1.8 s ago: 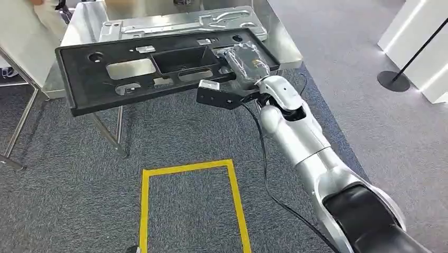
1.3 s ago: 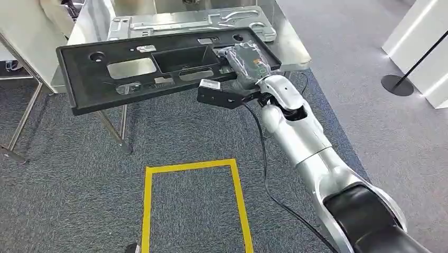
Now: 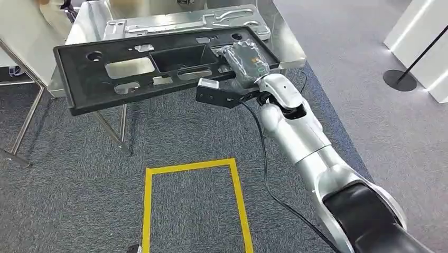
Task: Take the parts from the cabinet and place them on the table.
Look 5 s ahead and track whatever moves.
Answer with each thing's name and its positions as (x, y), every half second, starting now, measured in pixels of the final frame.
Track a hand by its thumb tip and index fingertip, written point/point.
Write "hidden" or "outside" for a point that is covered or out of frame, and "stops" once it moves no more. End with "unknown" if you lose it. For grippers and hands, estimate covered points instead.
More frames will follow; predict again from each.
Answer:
black plastic license plate holder: (167, 66) (168, 65) (169, 64) (168, 65) (168, 66) (168, 66) (167, 66) (166, 67) (166, 72) (171, 79) (183, 80)
five-fingered robot hand: (222, 68)/(214, 51) (223, 67)/(215, 50) (224, 67)/(216, 49) (223, 67)/(215, 50) (222, 68)/(215, 51) (222, 68)/(214, 51) (221, 68)/(213, 50) (219, 69)/(212, 51) (217, 73)/(210, 55) (218, 78)/(210, 62) (227, 79)/(219, 64)

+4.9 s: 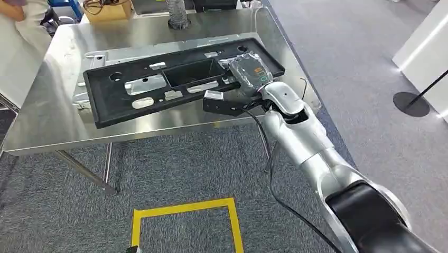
black plastic license plate holder: (183, 80) (183, 79) (181, 78) (162, 80) (159, 82) (161, 81) (163, 80) (164, 81) (168, 83) (169, 84) (174, 88)
five-fingered robot hand: (227, 79)/(219, 64) (227, 79)/(218, 64) (224, 78)/(216, 62) (209, 77)/(200, 62) (206, 77)/(198, 61) (206, 77)/(198, 61) (208, 76)/(200, 60) (208, 77)/(201, 61) (212, 80)/(204, 65) (212, 81)/(204, 66) (216, 86)/(209, 71)

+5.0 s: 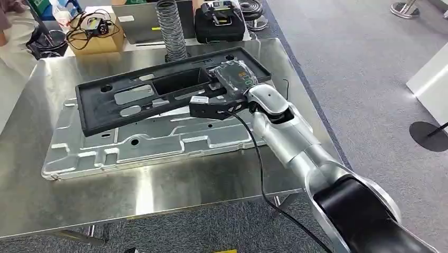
black plastic license plate holder: (174, 88) (175, 91) (183, 98) (191, 106) (197, 112) (198, 124) (193, 127) (189, 128) (188, 129) (188, 128) (191, 126)
five-fingered robot hand: (216, 86)/(209, 71) (216, 90)/(209, 76) (220, 98)/(213, 85) (224, 106)/(218, 95) (228, 114)/(222, 103) (227, 125)/(223, 113) (224, 127)/(218, 103) (219, 124)/(217, 101) (215, 111)/(208, 78) (211, 100)/(200, 58) (210, 91)/(195, 41)

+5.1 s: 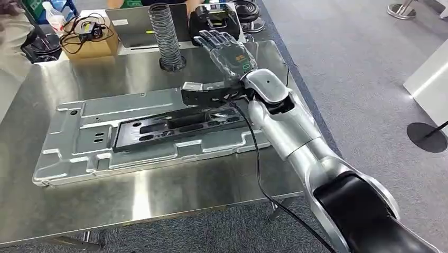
black plastic license plate holder: (191, 126) (186, 124) (191, 117) (193, 109) (195, 100) (192, 92) (196, 84) (193, 76) (193, 69) (193, 62) (197, 55)

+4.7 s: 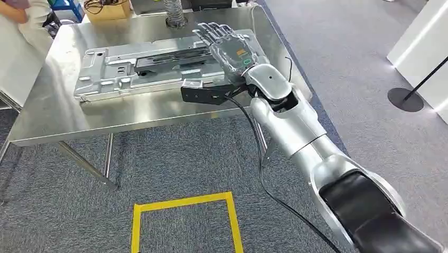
black plastic license plate holder: (193, 59) (199, 52) (200, 48) (197, 44) (195, 39) (199, 33) (197, 27) (195, 26) (194, 25) (197, 25) (191, 25)
five-fingered robot hand: (209, 82)/(193, 31) (209, 84)/(190, 32) (207, 82)/(185, 30) (205, 80)/(181, 27) (204, 76)/(180, 24) (214, 82)/(195, 38) (241, 101)/(233, 77) outside outside outside outside

